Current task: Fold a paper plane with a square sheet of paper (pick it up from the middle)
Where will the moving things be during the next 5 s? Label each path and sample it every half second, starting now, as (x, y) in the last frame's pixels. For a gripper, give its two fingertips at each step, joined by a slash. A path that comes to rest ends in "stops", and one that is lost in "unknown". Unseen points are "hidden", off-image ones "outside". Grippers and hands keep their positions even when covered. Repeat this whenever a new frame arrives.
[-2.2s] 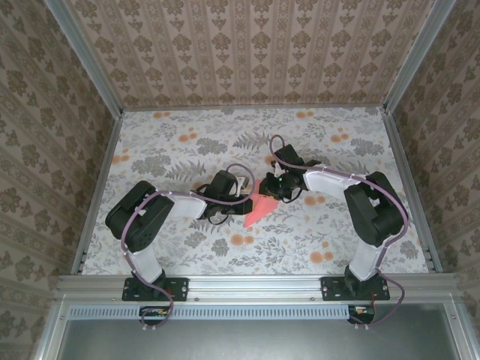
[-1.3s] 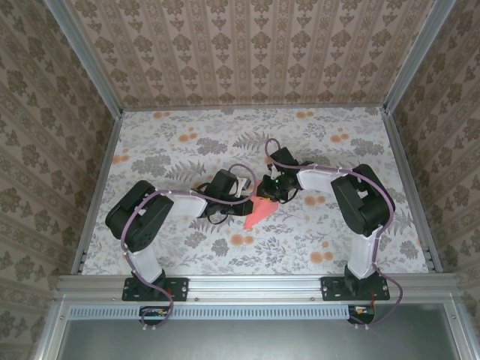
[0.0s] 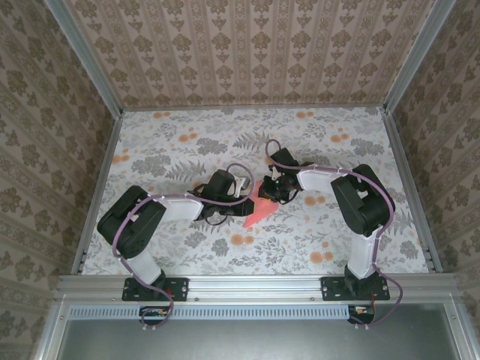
robot's right gripper: (260, 197)/(263, 198) (261, 197)/(264, 198) (264, 197)/(267, 199) (267, 197)/(281, 201) (264, 196)/(279, 198) (269, 197)/(279, 199) (270, 198)/(280, 199) (269, 197)/(280, 198) (258, 201)/(258, 201) (259, 205)/(259, 205) (278, 185)/(278, 185)

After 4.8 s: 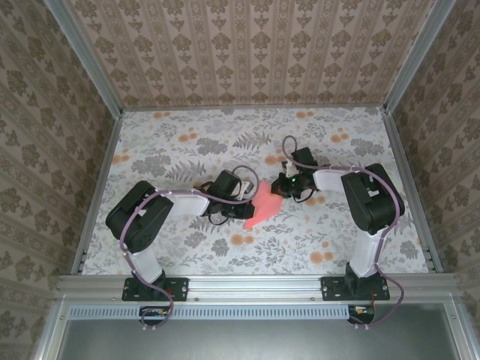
robot's left gripper: (252, 215)/(253, 215) (253, 214)/(253, 214) (253, 215)/(253, 215) (254, 215)/(254, 215) (254, 214)/(254, 214) (254, 214)/(255, 214) (260, 211)/(262, 211) (254, 220)/(256, 219) (253, 222)/(254, 221) (253, 223)/(255, 222) (250, 226)/(252, 225)
robot's right gripper: (271, 193)/(271, 193) (267, 186)/(267, 186) (266, 198)/(266, 198) (285, 175)/(285, 175) (265, 197)/(265, 197) (261, 206)/(261, 206) stops

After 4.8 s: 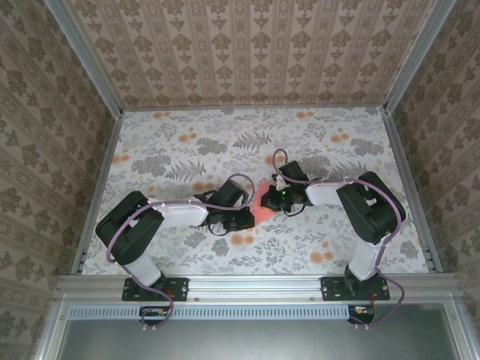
robot's left gripper: (250, 226)/(252, 225) (248, 226)/(250, 225) (251, 218)/(252, 217) (251, 221)/(251, 221) (250, 221)/(250, 221) (250, 221)/(250, 221) (250, 222)/(250, 222) (250, 221)/(250, 221) (247, 227)/(247, 227) (240, 222)/(244, 222) (215, 200)/(234, 195)
robot's right gripper: (261, 206)/(261, 206) (261, 206)/(261, 207) (261, 207)/(261, 207) (261, 206)/(261, 206) (257, 211)/(257, 211) (260, 208)/(260, 208) (278, 184)/(278, 184) (261, 203)/(261, 203) (261, 203)/(261, 203) (261, 201)/(264, 203) (269, 191)/(279, 198)

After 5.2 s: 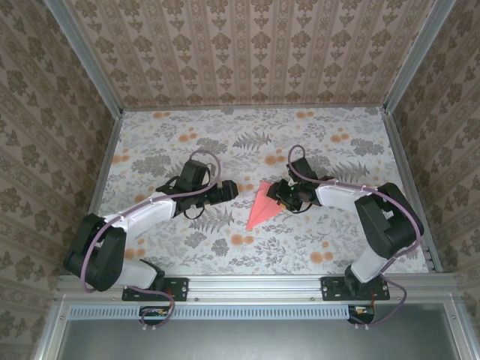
pink folded paper: (267, 202) (266, 202) (265, 202) (264, 201) (263, 200) (261, 192) (255, 168) (252, 162) (249, 164) (228, 170) (225, 181)
robot's left gripper: (213, 197)/(234, 191) (215, 198)/(235, 192) (215, 199)/(235, 193) (215, 200)/(236, 193) (215, 198)/(236, 192) (216, 200)/(235, 192) (235, 193)/(246, 181) (245, 178)/(248, 172) (244, 175)/(245, 175) (226, 183)/(227, 182) (202, 184)/(203, 184)
robot's right gripper: (269, 197)/(277, 203) (261, 195)/(268, 200) (260, 195)/(269, 201) (258, 194)/(266, 200) (249, 196)/(256, 202) (253, 199)/(254, 200) (247, 167)/(247, 168) (244, 164)/(244, 165) (244, 165)/(245, 168) (265, 169)/(274, 178) (280, 178)/(293, 186)

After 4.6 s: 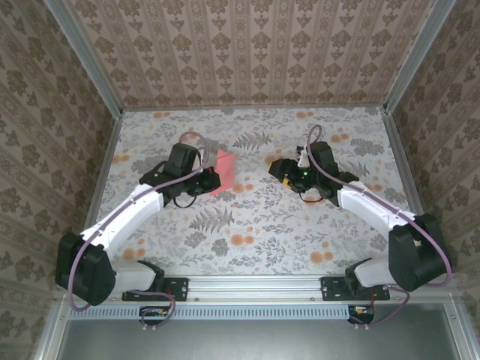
pink folded paper: (223, 172) (225, 184) (227, 196) (231, 195) (234, 195) (238, 194) (238, 194) (238, 193) stops
robot's left gripper: (219, 182)/(219, 182) (204, 186)/(205, 186) (230, 194)/(246, 198) (189, 198)/(211, 190) (185, 203)/(206, 193) (193, 203)/(214, 191) (211, 208)/(227, 197) (220, 211)/(230, 202) (227, 206)/(232, 200) (230, 202)/(235, 196) (234, 197)/(234, 197)
robot's right gripper: (268, 171)/(279, 180) (282, 178)/(296, 186) (293, 187)/(306, 195) (238, 200)/(246, 201) (231, 207)/(239, 208) (243, 208)/(251, 207) (243, 200)/(251, 202) stops

